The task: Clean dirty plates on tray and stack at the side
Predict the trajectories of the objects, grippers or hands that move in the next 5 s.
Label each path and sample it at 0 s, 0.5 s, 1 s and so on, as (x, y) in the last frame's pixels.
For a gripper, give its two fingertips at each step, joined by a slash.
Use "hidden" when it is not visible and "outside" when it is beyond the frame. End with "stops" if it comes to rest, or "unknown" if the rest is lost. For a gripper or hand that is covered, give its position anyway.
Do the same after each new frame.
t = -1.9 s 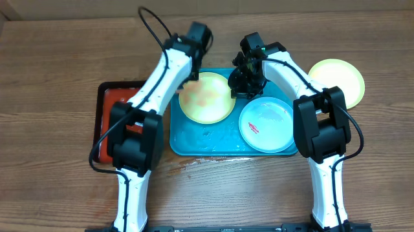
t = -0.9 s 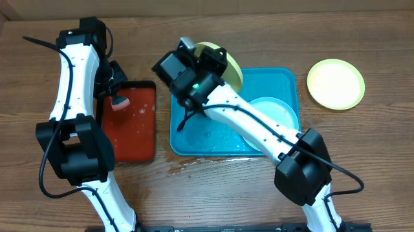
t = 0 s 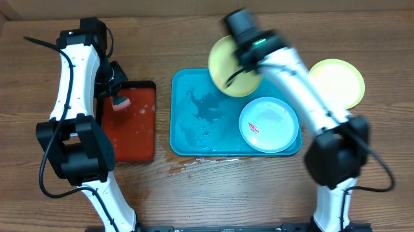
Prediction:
yellow plate: (235, 66) (333, 56) (336, 71) (336, 81) stops
light blue plate: (268, 124) (268, 124) (268, 124) (268, 124) (268, 124) (267, 123) (257, 117) (238, 107) (235, 109) (233, 110) (232, 110)
pink and green sponge: (120, 102) (120, 102) (120, 101) (121, 101) (121, 100) (122, 100) (123, 100) (124, 104) (126, 114) (128, 118) (127, 103)
robot's left gripper: (114, 94)/(114, 94) (114, 94)/(114, 94) (114, 93)/(115, 93) (115, 93)/(115, 93) (116, 92)/(116, 92) (116, 92)/(116, 92) (116, 91)/(116, 91) (120, 97)/(120, 97) (121, 106)/(121, 106) (121, 114)/(121, 114) (118, 94)/(119, 93)
robot's right gripper: (265, 51)/(265, 51) (363, 71)/(363, 71) (361, 91)/(361, 91) (357, 88)/(370, 99) (294, 90)/(306, 92) (279, 107)/(291, 101) (281, 104)/(281, 104) (255, 104)/(262, 103) (260, 107)/(262, 107) stops

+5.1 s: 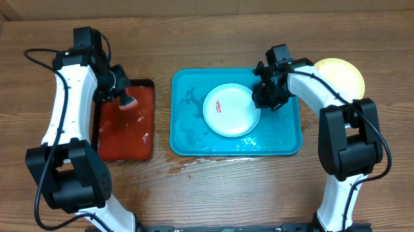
light blue plate: (232, 110) (228, 106) (223, 107) (217, 107) stops
pink and green sponge: (127, 101) (167, 95) (187, 101) (207, 107) (195, 102) (211, 93) (213, 101) (195, 92) (164, 90) (130, 117) (127, 120)
robot's left gripper: (122, 92)/(122, 92) (167, 87)/(167, 87) (212, 92)/(212, 92) (220, 104)/(220, 104) (190, 92)/(190, 92) (213, 86)/(213, 86) (215, 96)/(215, 96) (191, 85)/(192, 85) (151, 84)/(151, 84) (117, 115)/(117, 115) (115, 116)/(127, 108)
robot's right gripper: (259, 104)/(259, 104) (256, 105)/(256, 105) (247, 106)/(247, 106) stops

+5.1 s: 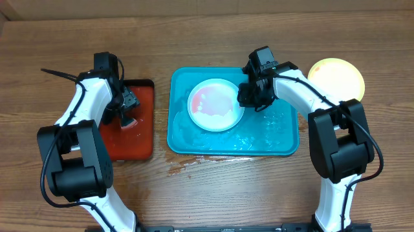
light blue plate: (216, 105) (218, 100) (226, 85) (236, 75) (257, 76) (314, 72) (340, 76) (339, 81) (338, 82) stops
robot's left gripper: (112, 118)/(130, 106) (89, 93)/(115, 73) stops
robot's right gripper: (245, 103)/(245, 103) (250, 93)/(250, 93) (251, 66)/(251, 66) (244, 63)/(244, 63) (274, 63)/(274, 63) (347, 71)/(347, 71) (364, 91)/(364, 91) (356, 86)/(375, 101) (350, 80)/(374, 99) (323, 121)/(355, 133) (321, 123)/(354, 134)

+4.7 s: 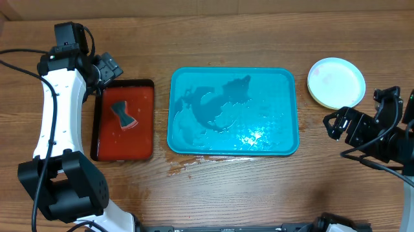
robot's left gripper: (88, 92)/(114, 72) (88, 92)/(114, 72) (88, 92)/(114, 72) (88, 92)/(114, 72) (88, 92)/(114, 72) (88, 92)/(114, 72) (88, 92)/(114, 72) (88, 93)/(114, 73) (90, 106)/(121, 91) (105, 117)/(141, 117) (110, 131)/(143, 130)
robot's right gripper: (324, 124)/(356, 136) (306, 117)/(339, 121) (285, 136)/(317, 125) (291, 135)/(324, 126) (298, 131)/(332, 126) stops

